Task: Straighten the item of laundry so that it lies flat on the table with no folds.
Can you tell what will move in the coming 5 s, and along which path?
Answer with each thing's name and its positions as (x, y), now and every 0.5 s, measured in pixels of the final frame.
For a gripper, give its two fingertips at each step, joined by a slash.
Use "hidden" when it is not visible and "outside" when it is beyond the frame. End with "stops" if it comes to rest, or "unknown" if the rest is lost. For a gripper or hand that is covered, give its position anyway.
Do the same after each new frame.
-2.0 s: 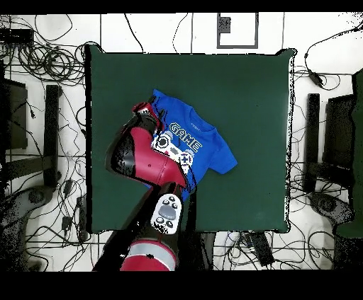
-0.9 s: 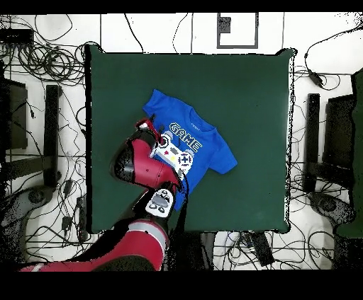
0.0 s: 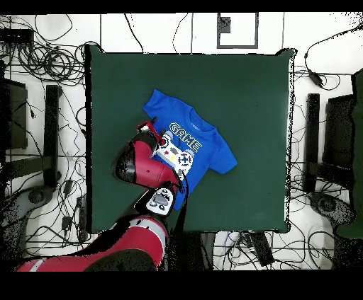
blue printed T-shirt: (175, 149) (175, 149) (175, 149) (175, 148) (175, 147) (175, 147) (175, 147) (175, 147) (175, 147) (175, 145) (174, 140)
gripper: (160, 116)/(166, 125) (162, 116)/(168, 124) (163, 113)/(168, 122) (163, 110)/(169, 119) (163, 102)/(168, 111) (164, 98)/(169, 108) (162, 95)/(168, 104) (162, 94)/(167, 104) (162, 93)/(167, 102) (163, 89)/(168, 98) (162, 81)/(168, 90)

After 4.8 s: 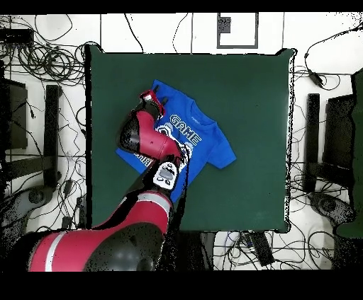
gripper: (163, 84)/(168, 94) (162, 79)/(168, 88) (162, 81)/(168, 90) (165, 91)/(171, 101) (164, 92)/(169, 102) (156, 94)/(162, 104) (153, 102)/(159, 111) (155, 111)/(161, 120) (157, 116)/(163, 126) (159, 121)/(165, 130) (165, 124)/(172, 133)

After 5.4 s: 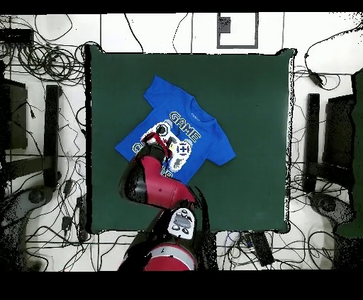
gripper: (166, 126)/(172, 135) (167, 126)/(173, 135) (166, 129)/(172, 138) (166, 133)/(172, 141) (166, 138)/(173, 145) (166, 142)/(173, 149) (165, 144)/(172, 152) (164, 148)/(170, 155) (163, 150)/(169, 157) (161, 154)/(168, 161) (172, 147)/(178, 155)

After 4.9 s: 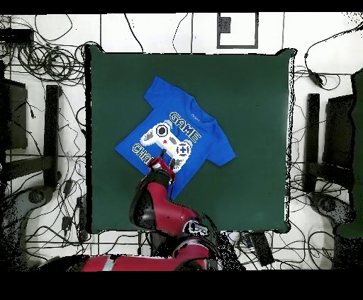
gripper: (168, 149)/(174, 156) (185, 144)/(190, 153) (185, 142)/(189, 151) (183, 142)/(188, 150) (186, 143)/(191, 151) (190, 145)/(195, 154) (194, 147)/(199, 155) (199, 145)/(204, 153) (201, 141)/(206, 149) (204, 137)/(210, 145) (208, 135)/(214, 143)

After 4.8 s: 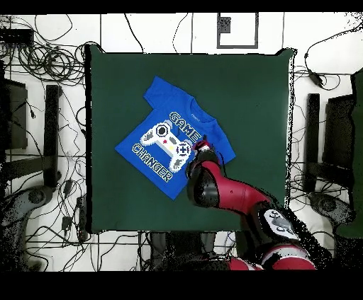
gripper: (209, 136)/(214, 144) (206, 134)/(211, 142) (201, 134)/(207, 141) (202, 135)/(208, 142) (203, 133)/(209, 140) (215, 133)/(221, 141) (224, 134)/(230, 142) (209, 133)/(216, 141) (209, 136)/(215, 144) (208, 142)/(213, 149) (203, 143)/(208, 150)

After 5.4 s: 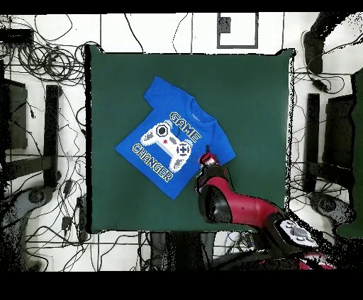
gripper: (212, 145)/(217, 152) (229, 143)/(234, 151) (213, 144)/(218, 151) (206, 150)/(211, 157) (208, 152)/(214, 158) (209, 152)/(215, 158) (211, 151)/(216, 157) (224, 147)/(230, 154) (220, 145)/(226, 152) (215, 144)/(221, 151) (217, 148)/(222, 155)

